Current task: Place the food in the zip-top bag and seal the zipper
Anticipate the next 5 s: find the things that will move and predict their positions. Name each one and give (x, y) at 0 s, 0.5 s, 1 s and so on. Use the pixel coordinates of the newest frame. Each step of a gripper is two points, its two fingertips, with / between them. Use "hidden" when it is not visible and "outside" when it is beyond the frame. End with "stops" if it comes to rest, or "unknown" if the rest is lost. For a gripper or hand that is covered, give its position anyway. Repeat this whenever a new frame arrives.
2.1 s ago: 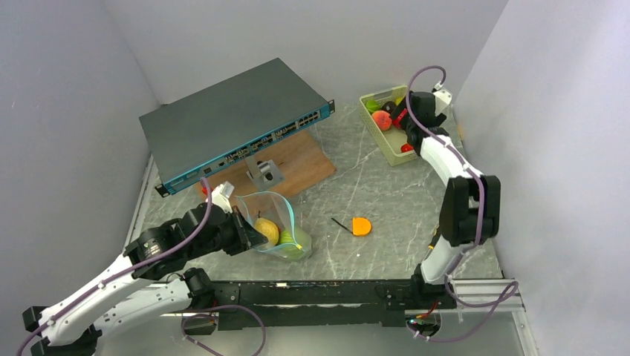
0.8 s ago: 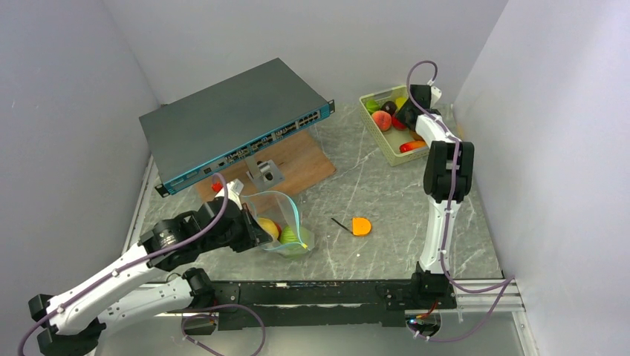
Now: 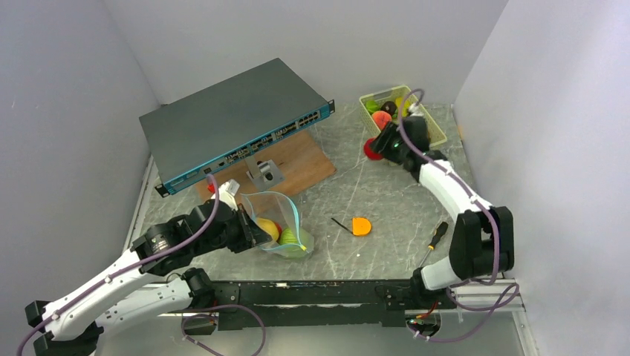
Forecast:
red apple: (373, 148) (330, 199) (311, 191) (287, 199) (282, 214) (285, 220) (283, 224) stops
robot's right gripper: (371, 146)/(383, 152) (328, 200)/(340, 199) (311, 197)/(320, 188) (277, 213)/(285, 199) (276, 216)/(290, 194) (287, 201)/(305, 182) (329, 161)/(360, 156) (378, 126)/(411, 133) (391, 111)/(416, 123) (378, 112)/(396, 126) (372, 115)/(384, 126)

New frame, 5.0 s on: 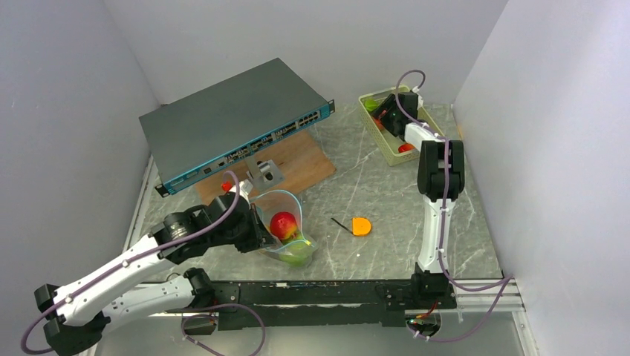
peach: (384, 120) (387, 104) (357, 149) (330, 189) (298, 192) (278, 206) (284, 223) (285, 233) (287, 238) stops
robot's right gripper: (372, 114)/(385, 126) (382, 94)/(396, 106) (348, 145)/(362, 153) (324, 189)/(338, 188) (292, 200)/(303, 184) (269, 221)/(283, 197) (271, 225)/(290, 197) (278, 212)/(300, 185) (309, 170)/(343, 160) (372, 135)/(402, 144) (407, 112)/(433, 120)

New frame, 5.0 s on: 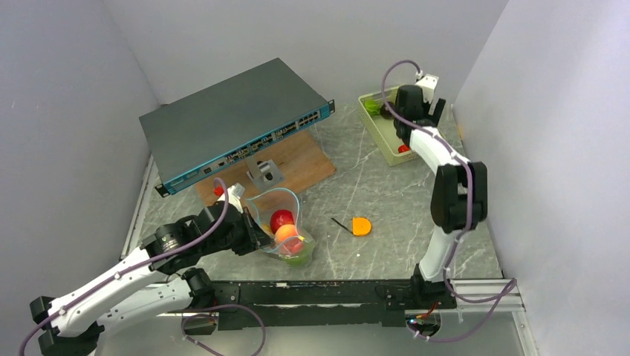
brown potato: hidden hidden hidden hidden (408, 124) (367, 168) (334, 184) (299, 194) (284, 209) (271, 217) (268, 217)
yellow fruit: (269, 233) (269, 233) (269, 233) (270, 233) (271, 233) (271, 233) (269, 234) (269, 234) hidden hidden (282, 227)
robot's right gripper: (407, 112)/(433, 119) (408, 121)/(432, 121) (404, 126)/(427, 125) (411, 130)/(427, 129) (399, 116)/(417, 118) (365, 152)/(380, 157) (323, 182)/(334, 176) (284, 202)/(290, 183) (252, 218)/(262, 196) (254, 218)/(269, 190) (293, 239)/(302, 211)

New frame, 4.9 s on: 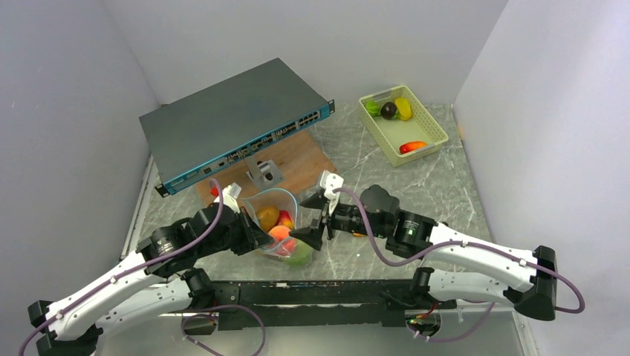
clear zip-top bag: (279, 227) (279, 227) (279, 226) (279, 226) (279, 228) (279, 229) (279, 229) (279, 229) (279, 229) (282, 240) (280, 249)
brown potato: (268, 217) (268, 217) (267, 217) (267, 218) hidden (267, 218) (267, 218) (267, 218) (267, 218) hidden (261, 253)
yellow fruit: (282, 227) (282, 227) (282, 226) (280, 227) hidden hidden hidden hidden hidden (264, 256) (262, 263)
robot's left gripper: (273, 239)/(273, 239) (273, 239)/(273, 239) (270, 239)/(272, 238) (255, 213)/(277, 223) (292, 212)/(301, 244) (303, 221)/(305, 241) (307, 230)/(308, 239) (306, 235)/(306, 236) (305, 236)/(305, 237) (302, 231)/(302, 232) (274, 236)/(274, 237)
robot's right gripper: (289, 232)/(299, 205) (301, 249)/(306, 223) (298, 237)/(299, 231) (298, 237)/(298, 236) (300, 239)/(300, 238) (301, 238)/(301, 238) (301, 239)/(301, 239) (301, 240)/(301, 239) (299, 239)/(299, 239) (309, 228)/(309, 228) (314, 223)/(314, 223)

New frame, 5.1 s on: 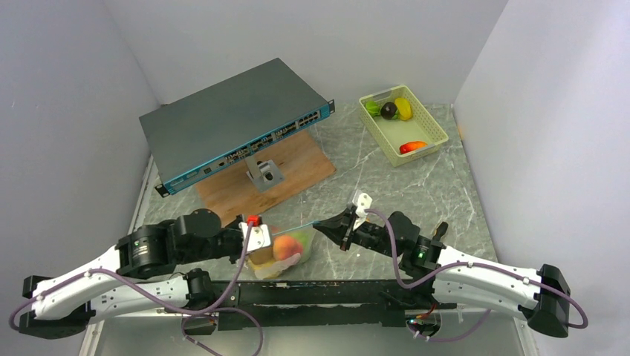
clear zip-top bag: (280, 251) (269, 259) (271, 259) (271, 259) (272, 259) (281, 256) (289, 249) (300, 223) (325, 211) (330, 233) (333, 242)
red apple: hidden (264, 251) hidden hidden hidden hidden hidden (285, 245) (299, 219) (305, 221) (308, 223)
peach: (286, 248) (272, 261) (276, 262) (276, 262) (277, 260) (289, 257) (297, 249) (307, 224) (338, 222) (335, 251) (337, 257)
brown potato: (261, 253) (248, 256) (252, 256) (252, 256) (254, 255) (267, 249) (276, 238) (294, 209) (327, 196) (343, 219) (350, 225)
yellow fruit: (262, 266) (248, 277) (251, 275) (251, 275) (253, 275) (264, 271) (273, 263) (281, 229) (307, 202) (319, 213) (324, 217)
round green fruit: (296, 248) (286, 265) (287, 266) (287, 266) (289, 265) (301, 263) (307, 259) (308, 253) (311, 238) (303, 246) (306, 250)
robot's left gripper: (268, 236)/(268, 237) (251, 238)/(251, 239) (261, 236)/(261, 237) (261, 237)/(261, 237) (261, 235)/(261, 236) (249, 235)/(249, 236) (235, 224)/(240, 239) (231, 201)/(249, 232) (247, 202)/(266, 230) (254, 199)/(277, 224) (223, 174)/(249, 190)
robot's right gripper: (314, 223)/(314, 222) (326, 213)/(326, 212) (289, 224)/(290, 203) (275, 239)/(275, 229) (274, 233)/(274, 233) (296, 230)/(297, 229) (304, 222)/(304, 222) (326, 196)/(326, 196) (351, 199)/(351, 199) (350, 242)/(351, 242) (356, 204)/(382, 207)

